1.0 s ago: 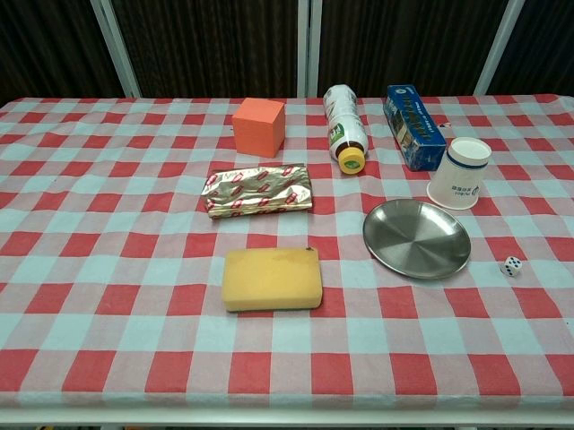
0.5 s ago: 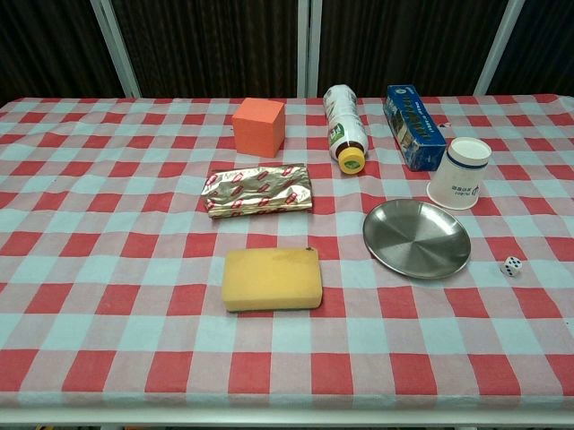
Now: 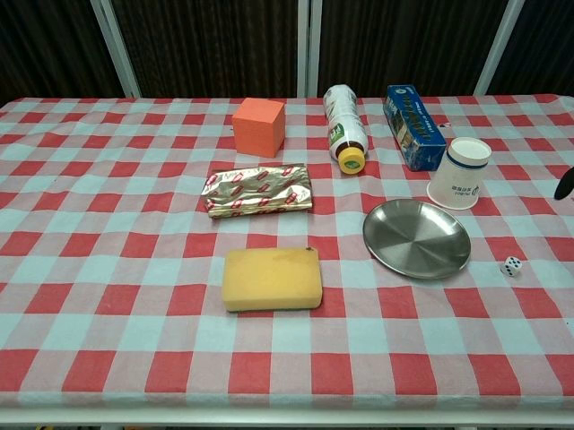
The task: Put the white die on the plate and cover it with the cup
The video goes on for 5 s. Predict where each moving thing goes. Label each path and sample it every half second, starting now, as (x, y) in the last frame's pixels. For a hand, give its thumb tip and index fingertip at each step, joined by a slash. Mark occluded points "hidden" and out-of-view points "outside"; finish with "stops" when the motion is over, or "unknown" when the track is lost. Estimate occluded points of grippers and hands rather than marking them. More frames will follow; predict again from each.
white die: (511, 266) (511, 266) (511, 266) (472, 226) (416, 236) (405, 238) (405, 238) (405, 238) (405, 238) hidden hidden
white paper cup: (459, 174) (459, 174) (459, 174) (459, 174) (459, 174) (459, 174) (459, 174) (458, 172) (438, 191) (420, 210) (415, 207)
robot hand: (572, 231)/(557, 198) (541, 272)/(509, 246) (516, 276)/(499, 261) (474, 235)/(464, 221) (430, 231)/(384, 176) (495, 154)/(467, 73) (493, 166)/(474, 102) (466, 172)/(451, 141) (446, 193)/(423, 163) (427, 213)/(404, 183) (421, 212)/(398, 182)

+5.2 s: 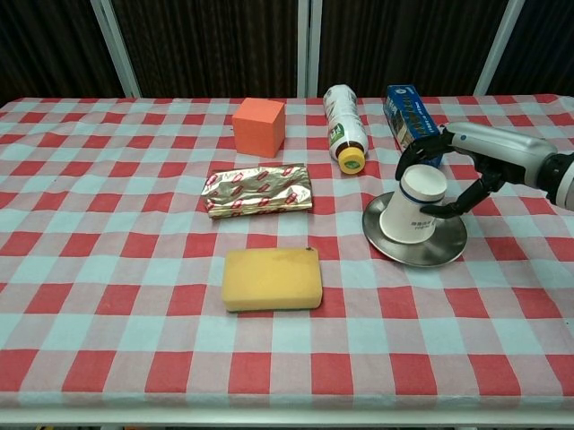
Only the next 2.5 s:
white paper cup: (413, 204) (416, 201) (407, 214) (406, 222) (406, 225) (428, 172)
round metal plate: (414, 228) (410, 236) (410, 236) (410, 241) (410, 244) (408, 246)
robot hand: (420, 210)/(397, 179) (421, 205)/(400, 176) (416, 219)/(391, 189) (414, 229)/(388, 198) (414, 232)/(387, 201) (435, 176)/(413, 146)

